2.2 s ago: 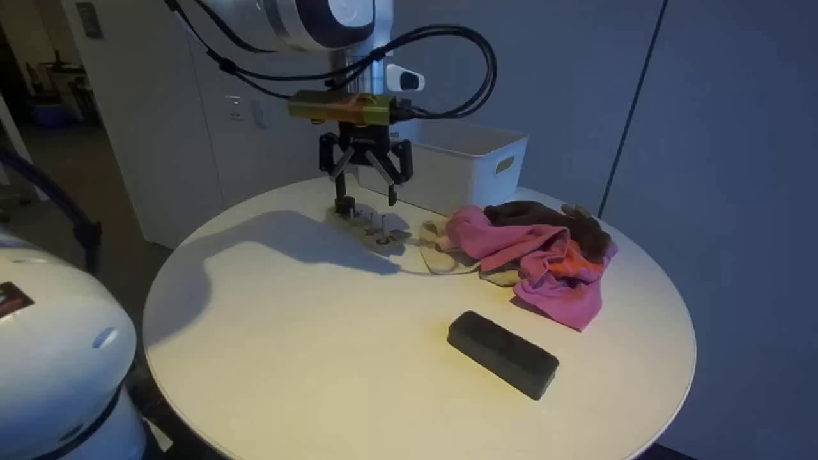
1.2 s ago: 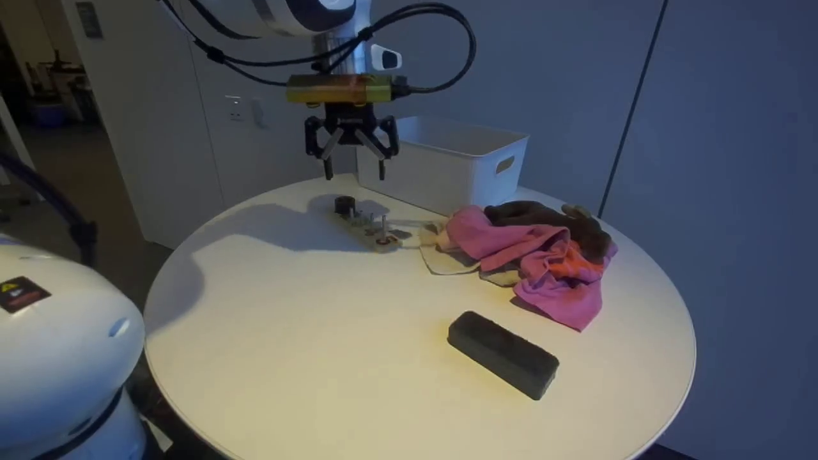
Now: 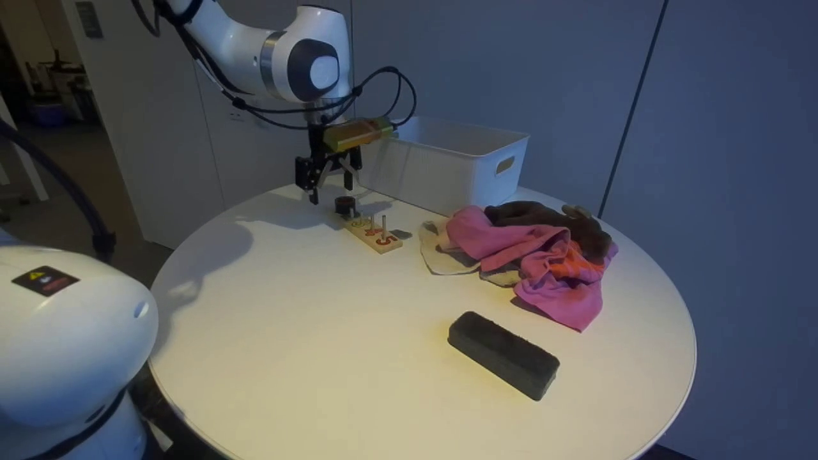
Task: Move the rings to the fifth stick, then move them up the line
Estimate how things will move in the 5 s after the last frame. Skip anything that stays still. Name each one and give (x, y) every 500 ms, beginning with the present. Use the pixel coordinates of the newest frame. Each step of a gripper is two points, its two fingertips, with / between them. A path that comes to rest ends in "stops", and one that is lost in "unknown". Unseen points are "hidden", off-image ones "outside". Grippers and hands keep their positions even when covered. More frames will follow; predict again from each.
dark stack of rings: (345, 204) (346, 204) (353, 202) (359, 203) (359, 203) (359, 203) (361, 203) (365, 203) (368, 201) (369, 191) (369, 181)
gripper: (347, 190)/(316, 203) (348, 197)/(322, 214) (349, 195)/(325, 214) (354, 183)/(332, 204) (370, 177)/(350, 200) (366, 184)/(349, 206) (364, 184)/(350, 206) (367, 186)/(354, 206) (372, 192)/(356, 207) (373, 198)/(362, 206) (374, 188)/(363, 196)

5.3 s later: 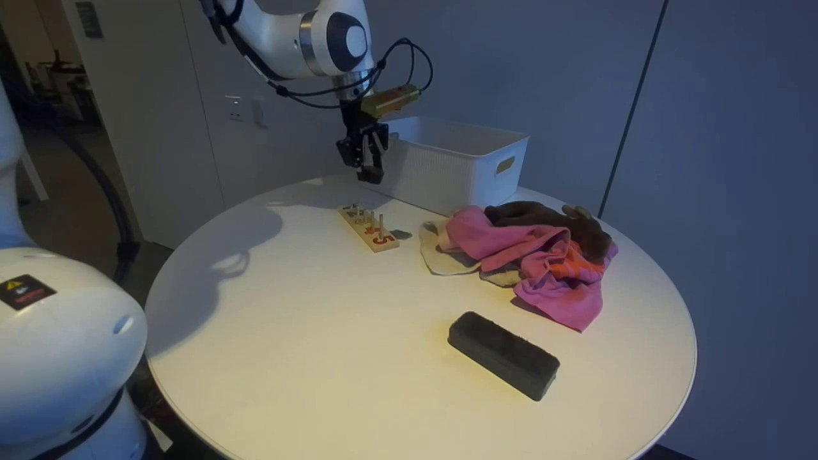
dark stack of rings: (369, 175) (382, 173) (385, 206) (380, 214) (381, 214) (382, 220) (387, 234) stops
gripper: (377, 172)/(363, 181) (394, 168)/(373, 178) (398, 200)/(375, 211) (393, 208)/(369, 219) (394, 208)/(370, 219) (393, 211)/(366, 224) (397, 204)/(357, 224) (398, 205)/(357, 219) (402, 203)/(361, 217) (405, 207)/(364, 220) (409, 215)/(368, 226)

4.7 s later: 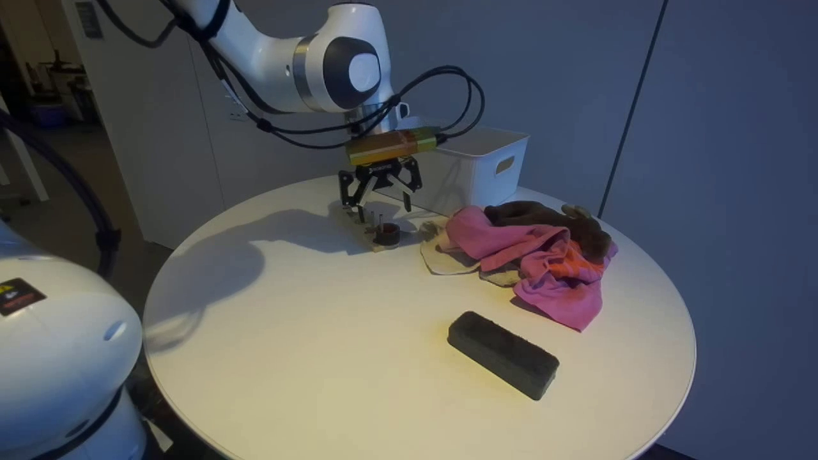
dark stack of rings: (387, 234) (387, 234) (390, 231) (392, 227) (392, 218) (391, 202) (380, 197) (374, 195) (379, 210) (382, 218) (382, 218)
gripper: (406, 210)/(365, 222) (410, 221)/(370, 232) (407, 231)/(376, 239) (403, 231)/(381, 236) (401, 224)/(380, 229) (403, 201)/(383, 209) (386, 194)/(369, 205) (378, 191)/(363, 203) (382, 201)/(367, 213) (389, 197)/(361, 218) (391, 183)/(362, 204)

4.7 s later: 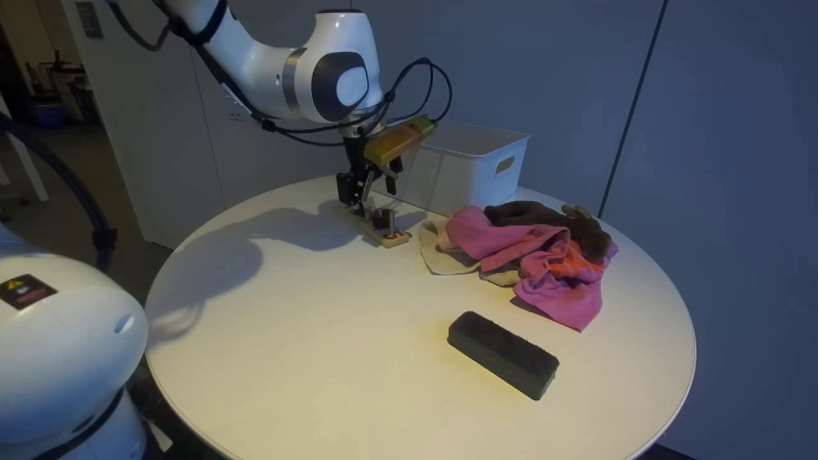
dark stack of rings: (382, 218) (382, 218) (382, 218) (382, 218) (382, 218) (382, 218) (384, 218) (387, 217) (386, 206) (381, 195) (371, 201)
gripper: (390, 194)/(362, 215) (391, 178)/(361, 199) (391, 180)/(360, 201) (390, 190)/(360, 210) (393, 195)/(364, 215) (405, 201)/(376, 219) (401, 211)/(378, 225) (397, 216)/(381, 225) (395, 207)/(379, 217) (390, 189)/(377, 202) (376, 196)/(367, 209)

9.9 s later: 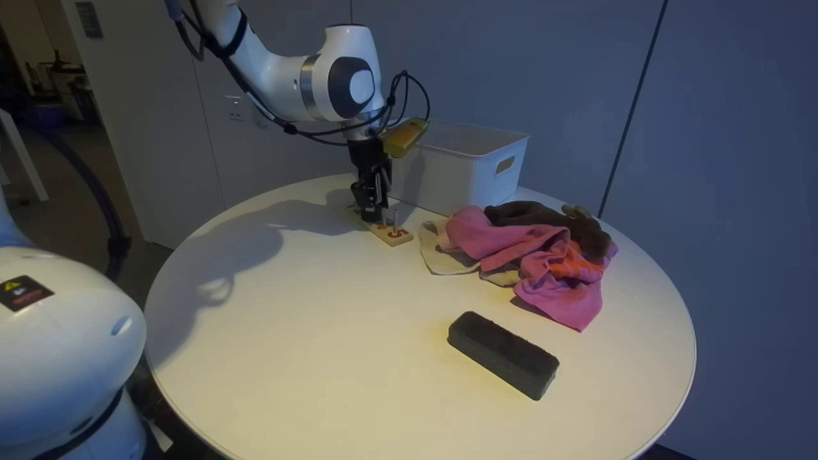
dark stack of rings: (372, 213) (368, 201) (361, 196) (353, 197) (356, 199) (360, 202) stops
gripper: (383, 209)/(375, 219) (380, 199)/(373, 210) (373, 189)/(368, 200) (362, 192)/(359, 203) (364, 193)/(361, 204) (369, 193)/(368, 205) (370, 185)/(367, 206) (368, 171)/(362, 194) (367, 173)/(360, 196) (362, 186)/(356, 207) (368, 185)/(362, 206)

